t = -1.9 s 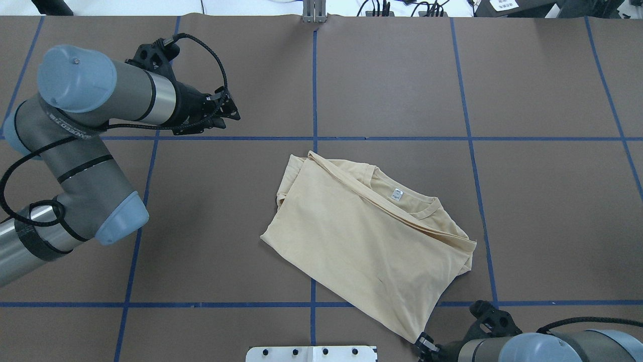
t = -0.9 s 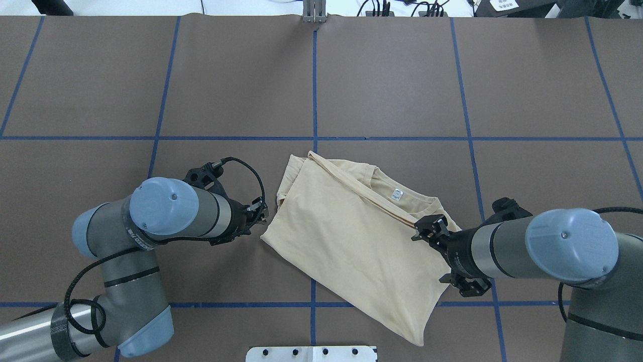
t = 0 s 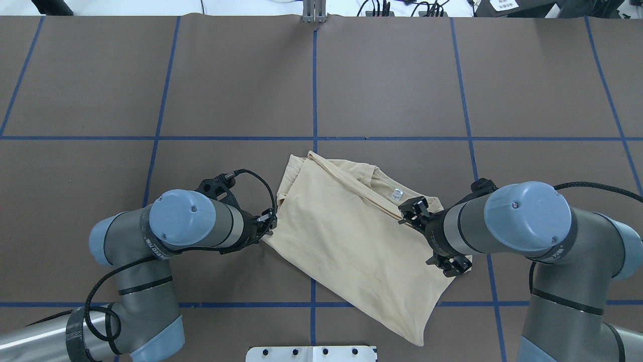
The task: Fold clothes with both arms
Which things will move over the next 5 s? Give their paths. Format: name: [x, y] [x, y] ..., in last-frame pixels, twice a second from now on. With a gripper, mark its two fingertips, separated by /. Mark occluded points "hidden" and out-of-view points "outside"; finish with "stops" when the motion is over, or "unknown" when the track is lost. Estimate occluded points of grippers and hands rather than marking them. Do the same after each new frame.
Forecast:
cream T-shirt: [369, 235] [369, 235] [351, 231] [330, 209] [321, 199] stops
robot's left gripper: [258, 239]/[271, 231] [263, 235]/[264, 234] [255, 190]/[255, 190] [272, 120]/[272, 120] [270, 104]/[279, 99] [254, 111]/[267, 104] stops
robot's right gripper: [403, 223]/[428, 259] [402, 223]/[427, 259] [401, 223]/[427, 260] [389, 221]/[414, 256] [362, 222]/[386, 257] [351, 264]/[378, 295] [356, 259]/[383, 289] [360, 256]/[385, 284] [361, 257]/[384, 283] [367, 267]/[373, 273] [369, 268]/[370, 269]

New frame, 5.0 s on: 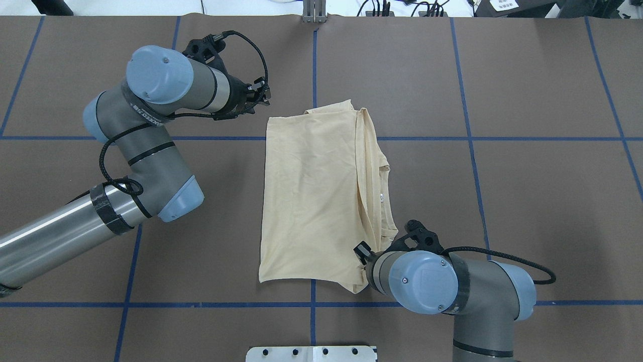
cream T-shirt: [323, 199] [327, 203] [331, 207] [333, 209] [333, 209] [333, 209] [333, 209] [333, 209] [333, 211] [333, 223] [334, 236]
robot's left gripper: [254, 110]/[268, 102] [247, 130]/[261, 121] [251, 225]/[264, 215] [264, 268]/[277, 257] [271, 290]/[285, 279] [273, 298]/[286, 288] [274, 305]/[286, 296] [277, 304]/[285, 298] [283, 300]/[283, 300] [282, 307]/[282, 307] [277, 331]/[277, 331]
robot's right gripper: [369, 268]/[370, 269] [379, 269]/[380, 270] [388, 279]/[389, 280] [388, 281]/[389, 282] [388, 281]/[389, 282] [388, 281]/[389, 282] [388, 281]/[389, 282] [389, 281]/[390, 282] [389, 281]/[390, 282] [393, 283]/[394, 284] [402, 299]/[402, 300]

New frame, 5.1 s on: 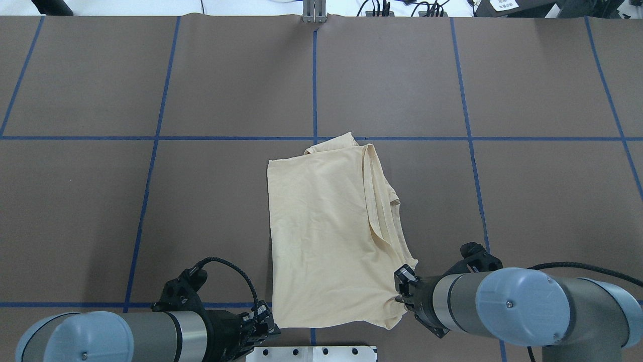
cream T-shirt: [335, 239] [336, 217] [337, 196] [335, 186] [332, 171] stops
robot's left gripper: [277, 329]/[277, 329] [270, 249]/[270, 249] [264, 191]/[264, 191] [265, 169]/[265, 169] [259, 150]/[260, 149] [244, 138]/[254, 130] [231, 124]/[243, 117] [178, 105]/[191, 101] [62, 87]/[74, 88] outside outside
robot's right gripper: [400, 298]/[401, 299] [393, 233]/[394, 234] [388, 182]/[389, 183] [376, 153]/[377, 155] [366, 129]/[368, 131] [359, 81]/[373, 101] [400, 56]/[422, 83] [478, 56]/[505, 78] [584, 70]/[615, 87] outside outside

